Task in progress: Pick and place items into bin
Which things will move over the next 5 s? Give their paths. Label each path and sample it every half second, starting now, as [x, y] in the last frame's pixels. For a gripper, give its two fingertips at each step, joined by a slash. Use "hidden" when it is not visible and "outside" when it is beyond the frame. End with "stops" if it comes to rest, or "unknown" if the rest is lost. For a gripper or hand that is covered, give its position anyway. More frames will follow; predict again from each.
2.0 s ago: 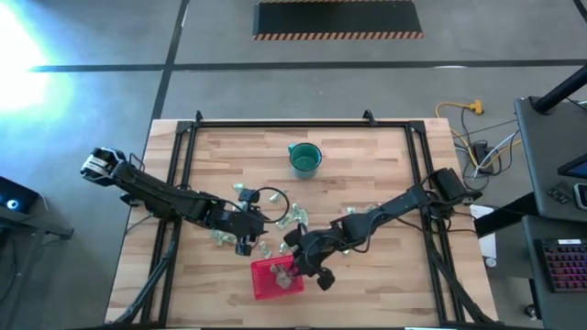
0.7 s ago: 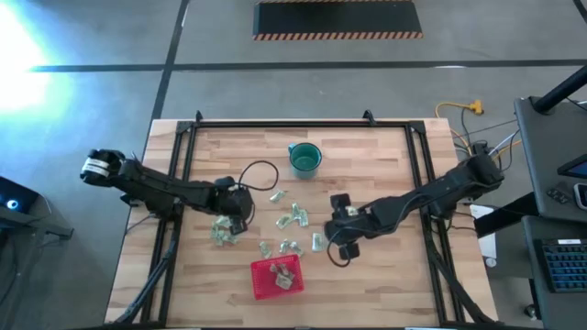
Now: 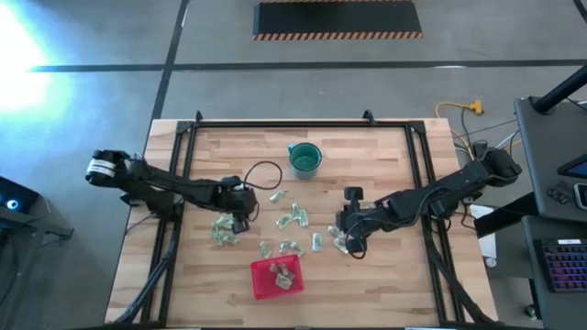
small pale green packet: hidden hidden hidden hidden hidden [266, 259] [268, 278] [271, 281] stops
robot's left gripper: [247, 202]/[249, 210] [247, 202]/[248, 210] [247, 205]/[247, 205] [251, 204]/[251, 205] [263, 221]/[263, 221] [268, 262]/[268, 263] [270, 276]/[269, 276] [272, 275]/[270, 278] [274, 269]/[268, 277] [271, 252]/[267, 261] [269, 247]/[266, 256]
robot's right gripper: [337, 222]/[337, 218] [337, 222]/[337, 218] [337, 222]/[337, 218] [337, 222]/[337, 218] [338, 221]/[338, 218] [338, 221]/[338, 218] [338, 221]/[338, 218] [339, 222]/[338, 218] [344, 225]/[344, 221] [337, 238]/[336, 230] [332, 232]/[332, 224]

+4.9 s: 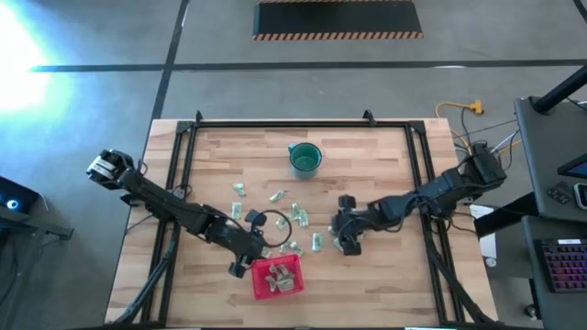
small pale green packet: [341, 245] hidden hidden hidden [314, 241] [302, 255] [290, 269] [284, 277] [282, 280] stops
robot's left gripper: [270, 247]/[267, 256] [269, 247]/[266, 255] [269, 247]/[266, 255] [269, 247]/[266, 255] [266, 240]/[263, 249] [262, 227]/[260, 235] [261, 226]/[260, 235] [260, 226]/[259, 235] [251, 225]/[250, 234] [236, 206]/[237, 214] [233, 201]/[235, 208]
robot's right gripper: [333, 233]/[332, 224] [333, 232]/[333, 224] [333, 227]/[332, 224] [326, 226]/[326, 226] [309, 241]/[309, 241] [301, 269]/[301, 269] [285, 270]/[285, 270] [288, 271]/[286, 269] [296, 272]/[291, 263] [309, 270]/[303, 261] [310, 270]/[305, 261]

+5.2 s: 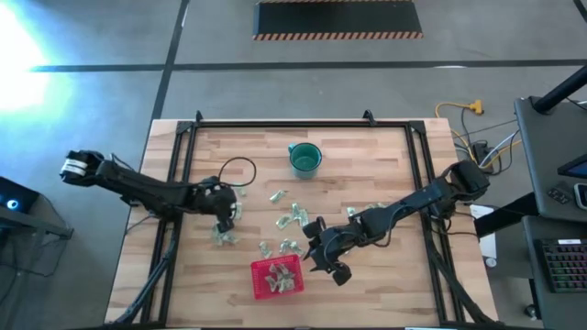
small pale green packet: [237, 211] [237, 211] [237, 211] hidden hidden hidden [257, 270] [269, 276] stops
robot's left gripper: [233, 201]/[236, 208] [237, 204]/[239, 211] [238, 206]/[239, 210] [241, 208]/[241, 208] [249, 212]/[249, 212] [260, 230]/[260, 230] [262, 267]/[262, 267] [273, 272]/[271, 274] [275, 260]/[269, 271] [271, 258]/[265, 269] [271, 258]/[265, 269]
robot's right gripper: [311, 270]/[305, 261] [311, 270]/[305, 261] [312, 270]/[306, 261] [312, 269]/[307, 261] [316, 266]/[311, 257] [321, 254]/[317, 245] [321, 254]/[317, 245] [323, 253]/[320, 245] [330, 246]/[327, 237] [337, 243]/[336, 234] [338, 241]/[338, 237]

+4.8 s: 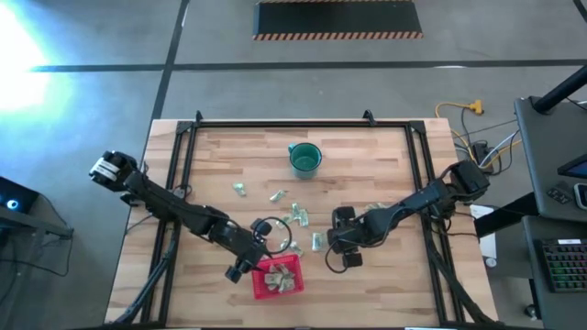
small pale green packet: hidden hidden hidden hidden [303, 257] [296, 264] [291, 270] stops
robot's left gripper: [271, 258]/[265, 269] [271, 258]/[265, 269] [270, 251]/[264, 262] [261, 236]/[258, 248] [253, 228]/[251, 240] [251, 226]/[250, 238] [249, 225]/[248, 236] [250, 225]/[249, 236] [243, 223]/[243, 234] [239, 229]/[239, 240] [239, 234]/[238, 245]
robot's right gripper: [338, 243]/[337, 234] [338, 240]/[338, 240] [332, 242]/[332, 242] [315, 244]/[315, 244] [298, 259]/[298, 259] [290, 269]/[290, 269] [284, 266]/[284, 266] [285, 267]/[284, 265] [293, 267]/[289, 259] [310, 268]/[306, 261] [318, 267]/[315, 262]

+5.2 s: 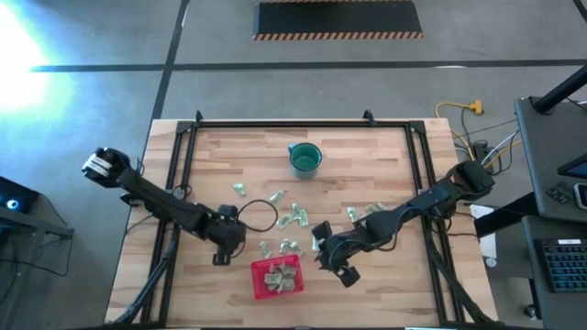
small pale green packet: hidden hidden hidden hidden hidden [268, 268] [267, 283] [264, 285] stops
robot's left gripper: [239, 236]/[238, 247] [237, 236]/[236, 246] [236, 240]/[236, 241] [242, 238]/[242, 238] [263, 238]/[263, 239] [273, 268]/[273, 268] [270, 281]/[270, 281] [271, 278]/[265, 286] [267, 266]/[261, 276] stops
robot's right gripper: [320, 267]/[316, 262] [320, 268]/[317, 262] [320, 267]/[317, 262] [320, 266]/[318, 262] [328, 258]/[326, 255] [329, 257]/[328, 254] [329, 257]/[328, 254] [324, 259]/[323, 256] [318, 245]/[316, 239] [318, 243]/[316, 232] [318, 241]/[316, 232]

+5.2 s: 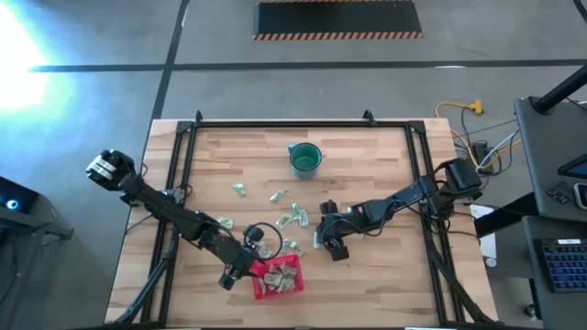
small pale green packet: [317, 240] [321, 239] [321, 239] [315, 243] [305, 254] [294, 267] stops
robot's left gripper: [265, 265]/[260, 275] [265, 265]/[260, 275] [265, 265]/[260, 275] [264, 264]/[258, 274] [255, 250]/[251, 260] [244, 240]/[243, 250] [245, 240]/[243, 250] [244, 240]/[243, 250] [231, 222]/[232, 231] [227, 217]/[228, 226] [228, 218]/[229, 227]
robot's right gripper: [320, 241]/[318, 232] [323, 238]/[322, 232] [323, 236]/[322, 234] [318, 237]/[318, 236] [305, 256]/[304, 255] [293, 265]/[292, 263] [294, 267]/[292, 265] [295, 269]/[291, 259] [311, 255]/[308, 247] stops

